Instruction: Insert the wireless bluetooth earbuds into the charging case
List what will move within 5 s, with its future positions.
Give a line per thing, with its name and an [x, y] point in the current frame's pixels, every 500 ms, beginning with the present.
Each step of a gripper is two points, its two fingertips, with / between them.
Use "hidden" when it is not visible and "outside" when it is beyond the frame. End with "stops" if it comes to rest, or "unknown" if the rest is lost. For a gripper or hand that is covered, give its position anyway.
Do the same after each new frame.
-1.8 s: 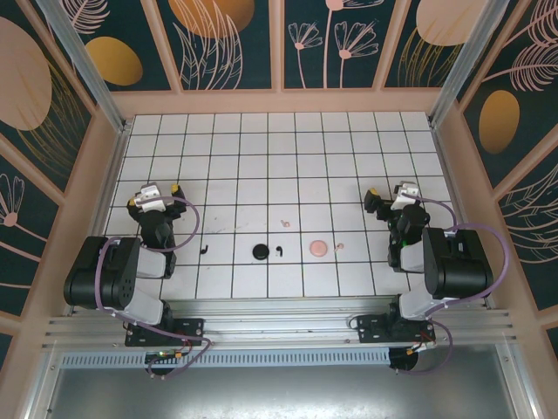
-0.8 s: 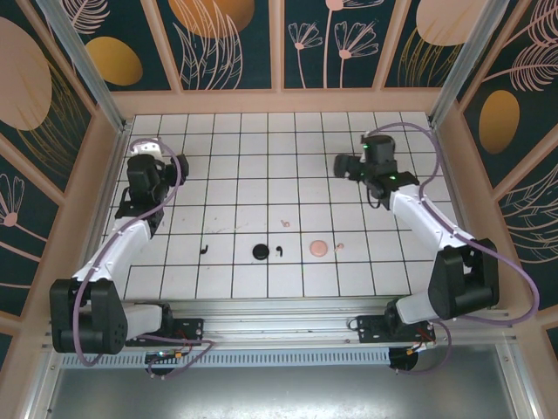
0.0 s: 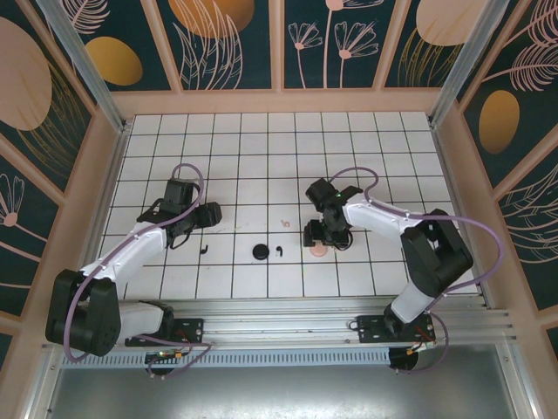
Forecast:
pink charging case: [318, 248] [318, 248] [318, 246] [306, 223] [286, 194] [276, 191] [265, 196] [261, 197] [260, 197] [264, 198] [278, 201]
robot's left gripper: [198, 215]/[216, 212] [198, 215]/[216, 212] [198, 216]/[215, 213] [218, 202]/[230, 204] [242, 197]/[253, 208] [253, 197]/[263, 209] [253, 192]/[263, 203] [256, 194]/[265, 203] [258, 194]/[263, 200] [263, 197]/[266, 200] [276, 199]/[278, 204]
robot's right gripper: [311, 245]/[331, 246] [310, 249]/[330, 248] [312, 250]/[327, 249] [298, 220]/[311, 222] [283, 186]/[291, 191] [272, 186]/[279, 190] [263, 192]/[270, 196] [259, 193]/[266, 197] [259, 193]/[265, 197] [265, 191]/[278, 192] [303, 187]/[312, 175]

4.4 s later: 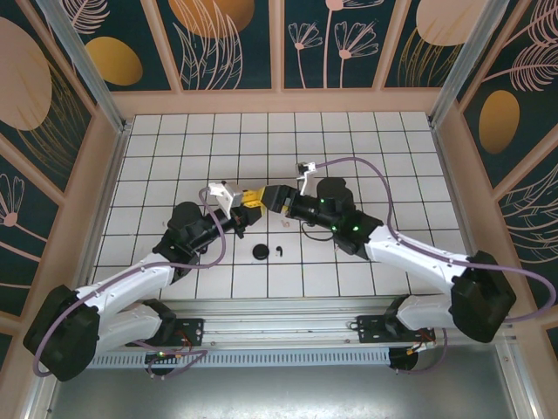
pink charging case: [261, 197] [275, 200] [284, 202] [286, 203] [287, 205] [288, 207] [284, 210] [282, 210] [283, 208] [281, 210] [279, 214]
robot's left gripper: [262, 196]/[265, 200] [274, 198]/[276, 202] [281, 203]/[282, 207] [282, 204]/[282, 209] [283, 202]/[284, 212] [277, 201]/[282, 217] [278, 207]/[281, 220] [279, 212]/[280, 217] [278, 211]/[279, 215] [278, 214]/[279, 218] [275, 220]/[276, 224]
robot's right gripper: [260, 192]/[272, 196] [301, 182]/[312, 173] [295, 207]/[297, 190] [293, 213]/[292, 200] [294, 207]/[293, 203] [298, 208]/[299, 205] [291, 212]/[291, 209] [289, 213]/[289, 208] [291, 206]/[293, 193] [293, 196]/[296, 183] [313, 188]/[322, 183]

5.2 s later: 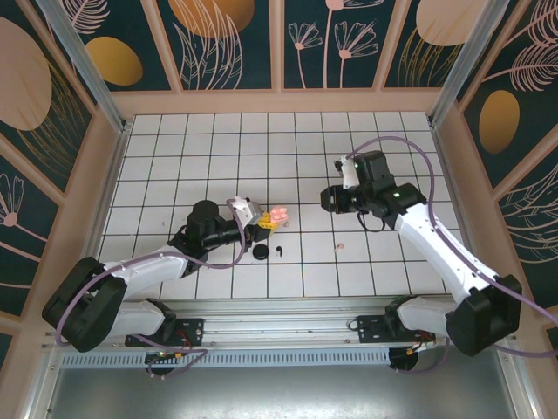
pink charging case: [278, 216] [278, 216] [277, 214] [277, 213] [276, 213] [276, 213] [277, 213] [281, 212] [294, 211] [297, 205] [297, 204]
pink earbud: [339, 247] [339, 247] [339, 247] [339, 247] [339, 247] [339, 247] [339, 246] hidden [327, 205] [308, 205] [306, 203]
robot's left gripper: [274, 221]/[276, 224] [275, 221]/[276, 224] [274, 220]/[276, 223] [274, 219]/[275, 222] [273, 219]/[275, 222] [273, 219]/[275, 222] [273, 219]/[275, 222] [276, 217]/[277, 220] [292, 216]/[293, 219] [294, 211]/[296, 214] [295, 210]/[296, 213]
robot's right gripper: [323, 199]/[331, 198] [340, 240]/[349, 244] [339, 243]/[348, 246] [337, 241]/[346, 245] [338, 245]/[346, 248] [337, 244]/[344, 247] [339, 245]/[343, 247] [337, 226]/[341, 228] [329, 196]/[332, 198] [311, 198]/[314, 199] [309, 193]/[312, 193]

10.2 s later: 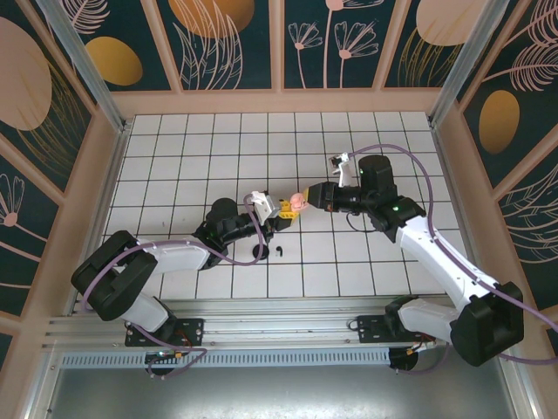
pink charging case: [298, 202] [298, 202] [297, 202] [297, 201] [296, 201] [262, 195] [255, 195] [248, 196] stops
pink earbud: [301, 203] [301, 203] [300, 203] [300, 203] [299, 203] [265, 195] [258, 195] [251, 195] stops
robot's left gripper: [295, 208]/[297, 212] [295, 208]/[296, 212] [294, 208]/[296, 212] [294, 208]/[296, 211] [293, 207]/[295, 210] [260, 202]/[263, 204] [243, 202]/[246, 203] stops
robot's right gripper: [304, 195]/[308, 195] [306, 199]/[309, 199] [304, 205]/[307, 205] [304, 195]/[308, 195] [303, 199]/[306, 199] [307, 191]/[315, 193] [298, 222]/[306, 223] [287, 222]/[295, 223] [286, 226]/[293, 227] [286, 224]/[291, 225] [296, 228]/[300, 228]

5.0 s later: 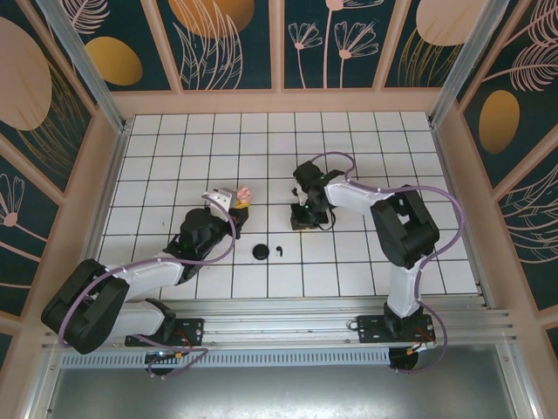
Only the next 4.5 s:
pink earbud: hidden hidden [318, 244] [317, 244] [317, 244] [316, 243] [315, 241] [313, 239] [313, 239] [304, 236]
robot's right gripper: [296, 228]/[301, 228] [316, 245]/[320, 243] [318, 234]/[326, 232] [318, 241]/[326, 245] [316, 242]/[324, 246] [314, 243]/[322, 247] [310, 232]/[317, 235] [314, 228]/[321, 231] [312, 235]/[319, 237] [302, 231]/[310, 233]

